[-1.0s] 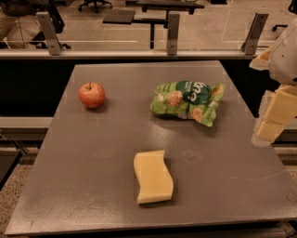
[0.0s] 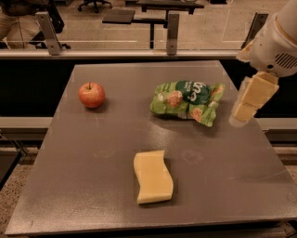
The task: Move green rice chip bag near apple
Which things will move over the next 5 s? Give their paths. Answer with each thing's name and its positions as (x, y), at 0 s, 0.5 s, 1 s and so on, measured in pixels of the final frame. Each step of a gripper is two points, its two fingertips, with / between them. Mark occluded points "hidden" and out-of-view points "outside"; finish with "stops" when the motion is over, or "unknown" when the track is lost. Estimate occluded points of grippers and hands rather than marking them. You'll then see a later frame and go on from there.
green rice chip bag: (187, 101) (187, 101) (187, 101) (187, 101) (187, 101) (187, 102) (185, 103) (181, 96) (171, 87) (157, 83) (147, 84)
robot gripper: (236, 123)/(240, 57) (221, 118)/(229, 62) (205, 114)/(217, 67) (195, 113)/(209, 73) (194, 119)/(206, 82) (193, 118)/(202, 89) (192, 110)/(195, 100) (187, 97)/(189, 90) (176, 86)/(179, 80) (162, 80)/(164, 75) (152, 81)/(154, 76)

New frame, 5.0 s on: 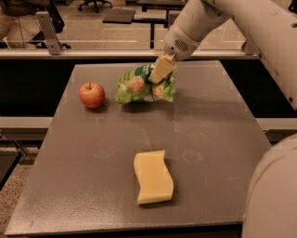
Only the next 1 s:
green rice chip bag: (147, 84) (143, 89) (144, 96)
robot gripper: (152, 81)/(154, 76) (146, 86)/(149, 78) (144, 92)/(148, 75)

